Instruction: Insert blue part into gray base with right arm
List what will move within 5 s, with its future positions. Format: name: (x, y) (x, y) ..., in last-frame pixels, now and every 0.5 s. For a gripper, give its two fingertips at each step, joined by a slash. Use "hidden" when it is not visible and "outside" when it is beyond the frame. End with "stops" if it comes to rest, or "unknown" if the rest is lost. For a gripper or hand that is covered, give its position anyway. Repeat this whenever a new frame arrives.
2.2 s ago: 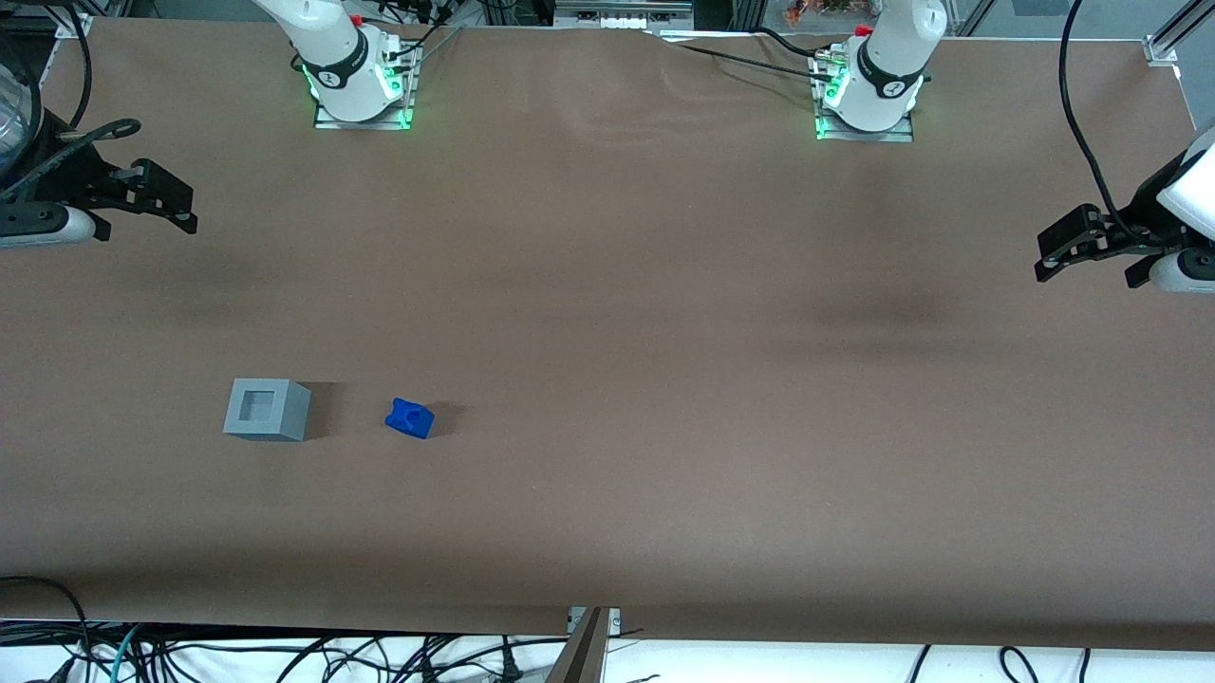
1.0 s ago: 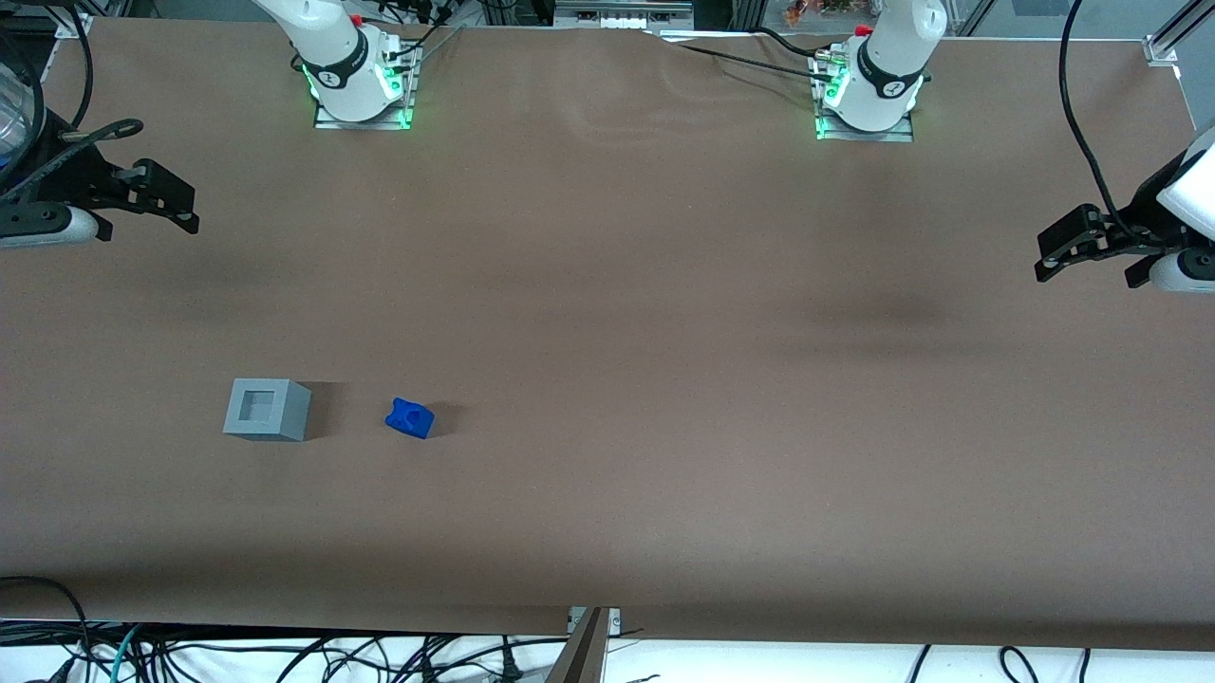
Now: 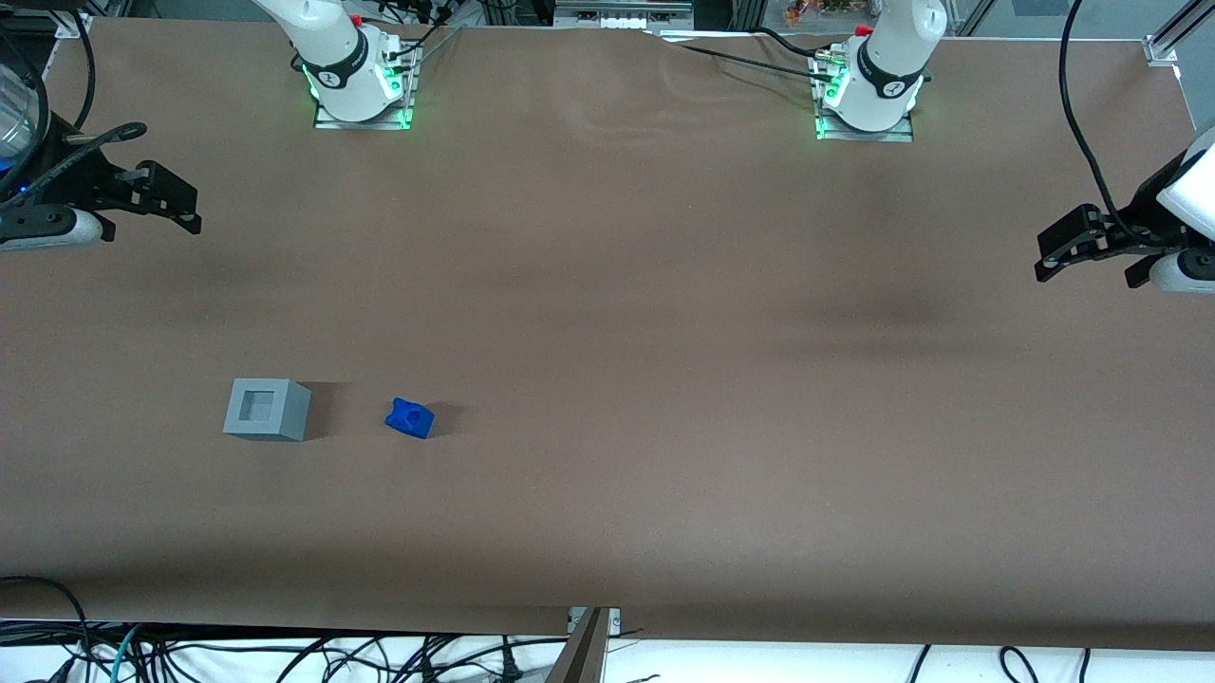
blue plastic part: (410, 417) (410, 417) (410, 417) (410, 417) (410, 417) (410, 417) (410, 417) (385, 409) (316, 405) (239, 404) (241, 404)
gripper: (115, 234)/(193, 227) (114, 234)/(192, 227) (114, 234)/(193, 227) (126, 240)/(202, 237) (280, 368)/(333, 384) (368, 403)/(414, 420) (384, 415)/(427, 431) (387, 409)/(412, 417) (248, 392)/(279, 389) (222, 407)/(252, 401) (225, 405)/(254, 403)

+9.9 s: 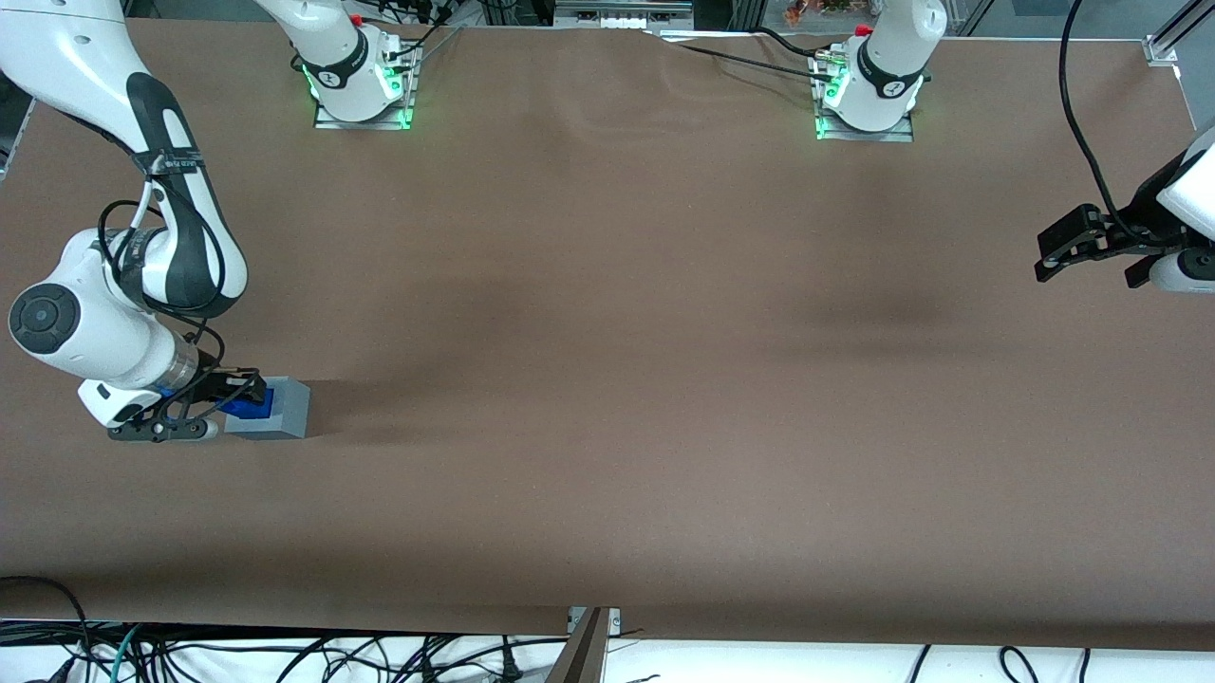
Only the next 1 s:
gripper: (231, 402)/(260, 401) (231, 402)/(260, 402) (190, 392)/(246, 391)

